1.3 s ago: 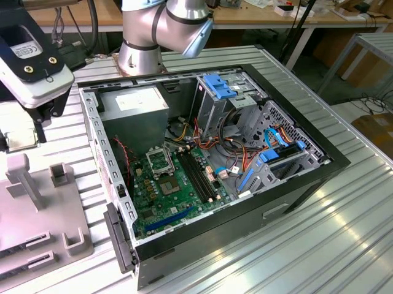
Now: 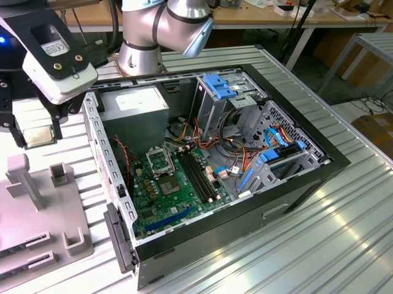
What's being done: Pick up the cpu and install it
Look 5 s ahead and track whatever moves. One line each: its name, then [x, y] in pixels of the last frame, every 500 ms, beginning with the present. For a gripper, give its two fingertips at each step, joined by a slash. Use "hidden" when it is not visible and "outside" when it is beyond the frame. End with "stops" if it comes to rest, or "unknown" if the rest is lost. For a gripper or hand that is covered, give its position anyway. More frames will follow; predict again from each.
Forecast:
silver square CPU: [39, 137] [47, 135] [55, 133] [63, 131] [71, 130] [85, 127] [112, 122] [116, 121] [121, 120] [126, 120] [133, 118]
gripper: [56, 134]/[24, 140] [62, 133]/[30, 139] [69, 132]/[37, 137] [76, 130]/[46, 136] [86, 128]/[56, 134] [92, 127]/[63, 132] [122, 121]/[96, 126] [129, 120]/[104, 124] [132, 119]/[107, 124] [137, 118]/[112, 123] [143, 117]/[119, 121]

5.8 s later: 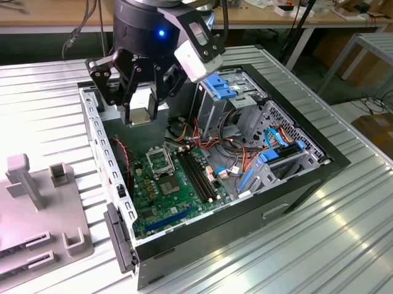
silver square CPU: [139, 116] [146, 115] [151, 114] [159, 113] [166, 112] [172, 111] [178, 110] [183, 109] [183, 109] [184, 111] [184, 113]
gripper: [150, 116]/[127, 120] [156, 115]/[133, 119] [161, 114]/[139, 118] [168, 112]/[147, 116] [175, 111]/[154, 115] [180, 110]/[160, 114] [185, 109]/[165, 113] [189, 109]/[169, 112] [191, 108]/[171, 112] [191, 110]/[171, 113] [191, 112]/[171, 115]

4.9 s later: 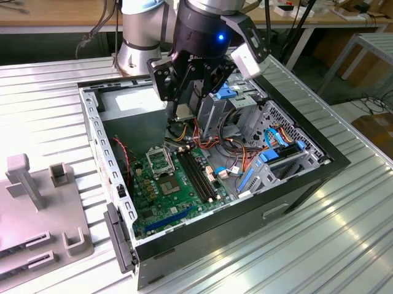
silver square CPU: [184, 112] [183, 114] [183, 117] [183, 119] [182, 121] [182, 123] [181, 126] [181, 129] [182, 133] [182, 137] [183, 141]
gripper: [191, 111]/[171, 115] [191, 114]/[171, 118] [190, 116]/[171, 120] [190, 118]/[171, 122] [189, 120]/[171, 124] [189, 122]/[170, 126] [189, 125]/[170, 129] [189, 128]/[171, 133] [189, 132]/[171, 136] [189, 135]/[171, 140] [190, 139]/[172, 144]

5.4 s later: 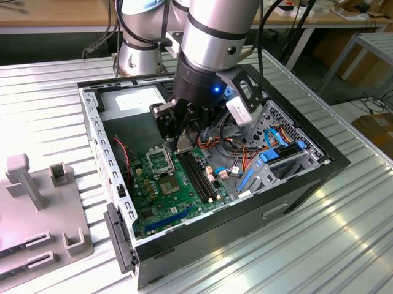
silver square CPU: [183, 144] [183, 144] [184, 145] [184, 145] [184, 146] [184, 146] [184, 146] [181, 150] [179, 154] [178, 158] [176, 162]
gripper: [190, 142]/[172, 147] [190, 143]/[172, 148] [190, 143]/[172, 148] [190, 144]/[172, 149] [190, 145]/[172, 150] [190, 145]/[173, 150] [190, 145]/[172, 150] [189, 148]/[172, 153] [185, 153]/[167, 158] [183, 157]/[166, 162] [182, 162]/[165, 167]

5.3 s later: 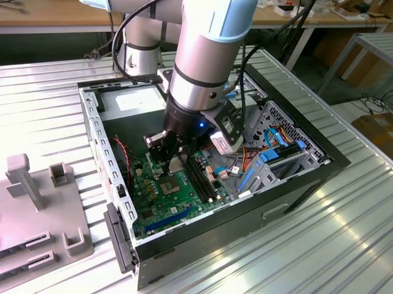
silver square CPU: [175, 165] [174, 169] [174, 172] [173, 174] [172, 175] [171, 177] [171, 178] [171, 179] stops
gripper: [181, 164]/[165, 169] [180, 167]/[164, 173] [179, 170]/[163, 175] [178, 173]/[162, 178] [177, 175]/[162, 180] [177, 175]/[162, 180] [177, 175]/[161, 181] [177, 176]/[161, 182] [177, 178]/[161, 182] stops

